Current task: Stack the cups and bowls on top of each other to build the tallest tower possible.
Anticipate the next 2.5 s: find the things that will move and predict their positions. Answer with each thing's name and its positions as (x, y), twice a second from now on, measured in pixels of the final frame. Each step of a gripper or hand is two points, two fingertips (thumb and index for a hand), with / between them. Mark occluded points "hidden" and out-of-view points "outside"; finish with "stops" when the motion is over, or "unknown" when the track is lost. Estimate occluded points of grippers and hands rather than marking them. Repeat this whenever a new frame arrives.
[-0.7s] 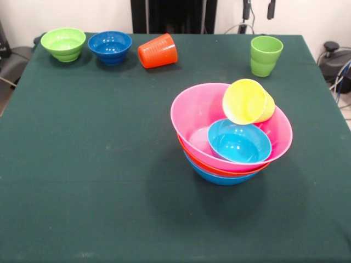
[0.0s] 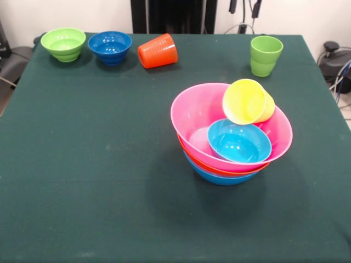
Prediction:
white paper sign: hidden hidden hidden (247, 241) (193, 180) (176, 207)
human hand: outside outside outside (301, 242)/(331, 226) (256, 183)/(294, 165) (240, 213)/(277, 194)
gripper: (253, 17)/(236, 13) (255, 24)/(239, 20) (244, 39)/(229, 34) (237, 43)/(223, 37) (239, 43)/(224, 38) (248, 43)/(232, 38)

